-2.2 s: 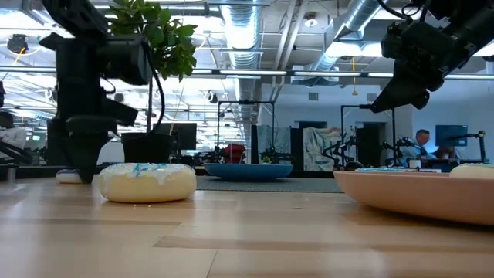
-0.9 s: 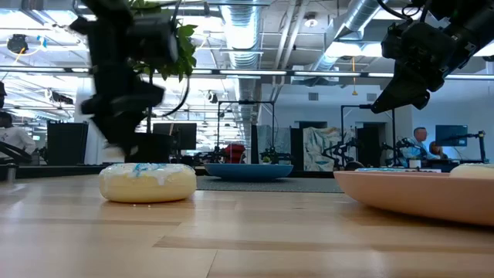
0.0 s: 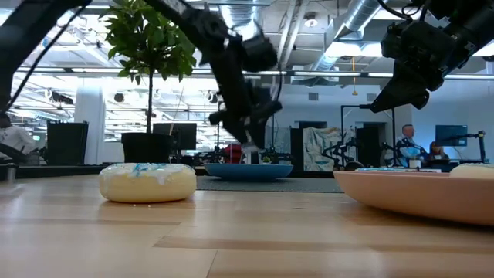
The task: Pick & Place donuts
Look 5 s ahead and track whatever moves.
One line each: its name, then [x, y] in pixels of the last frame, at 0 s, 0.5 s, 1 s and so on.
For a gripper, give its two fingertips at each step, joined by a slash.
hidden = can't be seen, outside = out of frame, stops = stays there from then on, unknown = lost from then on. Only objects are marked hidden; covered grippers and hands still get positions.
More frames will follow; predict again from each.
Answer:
small donut with blue icing: [250, 148] [235, 160] hidden hidden hidden hidden hidden hidden hidden hidden hidden
robot's left gripper: [250, 149]/[262, 149] [232, 161]/[246, 162] [228, 161]/[246, 162] [238, 141]/[256, 142] [246, 108]/[251, 106] [205, 105]/[206, 104] [187, 88]/[187, 88] stops
robot's right gripper: [372, 110]/[372, 110] [372, 111]/[372, 111] [372, 111]/[372, 111] [372, 110]/[372, 110] [350, 89]/[350, 90] [320, 105]/[330, 109] [335, 143]/[354, 142] [344, 174]/[364, 171] [340, 179]/[357, 177] [343, 179]/[355, 177] [282, 123]/[291, 127]

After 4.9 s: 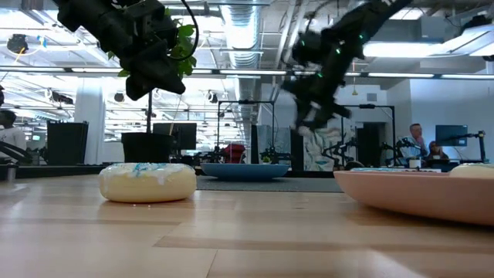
small pale donut: [306, 130] [273, 152] [276, 160] hidden hidden hidden hidden hidden hidden hidden hidden
robot's left gripper: [185, 91]/[185, 90] [184, 92]/[184, 91] [184, 92]/[184, 91] [184, 92]/[184, 91] [181, 99]/[181, 98] [172, 54]/[172, 54] [68, 37]/[68, 37] outside outside outside outside
robot's right gripper: [297, 132]/[307, 135] [268, 152]/[277, 154] [269, 158]/[283, 160] [271, 152]/[287, 155] [305, 111]/[312, 114] [409, 94]/[409, 95] [474, 110]/[473, 111] stops

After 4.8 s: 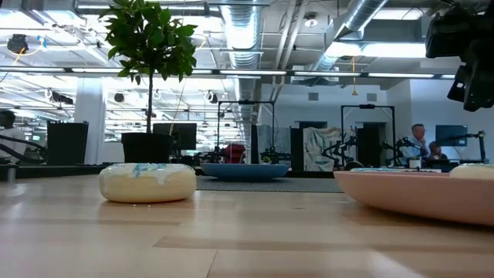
large donut with chocolate icing: hidden hidden hidden hidden hidden hidden [85, 80] [224, 68] [362, 56] [386, 100] [423, 125]
robot's left gripper: outside outside outside outside outside outside [96, 96]/[93, 90] [279, 46]/[282, 41] [340, 54]/[344, 47] [351, 103]/[356, 100] [394, 124]/[401, 121]
robot's right gripper: [470, 108]/[470, 108] [470, 108]/[470, 108] [470, 108]/[470, 108] [470, 108]/[470, 108] [470, 108]/[470, 108] [470, 108]/[470, 108] [470, 108]/[470, 108] [465, 102]/[465, 102] [455, 103]/[455, 103] [452, 98]/[452, 99] [453, 99]/[453, 99]

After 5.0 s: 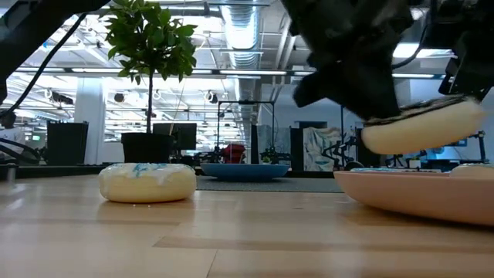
large donut with chocolate icing: [423, 125] [398, 153] [396, 175] stops
robot's left gripper: [394, 124]/[401, 121] [365, 150]/[378, 146] [364, 150]/[383, 144] [373, 104]/[391, 95] [297, 115]/[297, 115] [233, 95]/[233, 95] [157, 91]/[157, 91] [133, 90]/[133, 90] [121, 99]/[121, 99] stops
robot's right gripper: [453, 99]/[453, 99] [453, 99]/[453, 99] [453, 99]/[453, 99] [453, 99]/[453, 99] [450, 97]/[450, 97] [405, 82]/[405, 82] [322, 85]/[334, 92] [334, 150]/[358, 152] [345, 174]/[370, 173] [347, 178]/[370, 177] [345, 173]/[362, 173]

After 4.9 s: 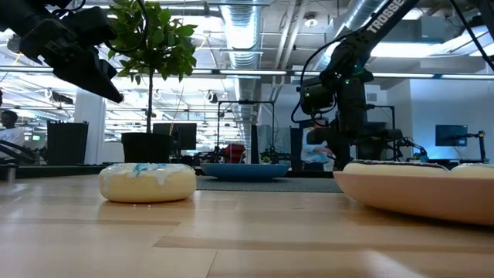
robot's left gripper: [122, 99]/[122, 99] [122, 99]/[122, 99] [119, 99]/[119, 99] [120, 99]/[120, 99] [117, 98]/[117, 98] [120, 98]/[120, 98] [127, 98]/[127, 97] [136, 125]/[137, 118] [141, 149]/[140, 153] [138, 167]/[139, 170] [140, 167]/[144, 169]
robot's right gripper: [349, 177]/[367, 177] [271, 121]/[284, 129] [249, 150]/[261, 154] [246, 158]/[262, 162] [249, 144]/[266, 147] [265, 76]/[271, 80] [317, 52]/[317, 53] [377, 52]/[377, 53] [381, 62]/[381, 62] stops

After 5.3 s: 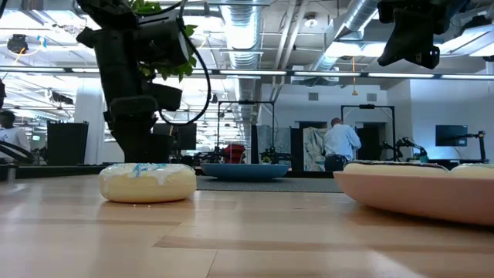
robot's left gripper: [140, 168]/[146, 171] [133, 173]/[137, 178] [134, 174]/[136, 178] [161, 154]/[166, 156] [157, 143]/[165, 144] [141, 169]/[152, 171] [135, 182]/[145, 186] [130, 176]/[140, 181] [116, 182]/[125, 187] [117, 183]/[124, 187] [130, 176]/[139, 178]

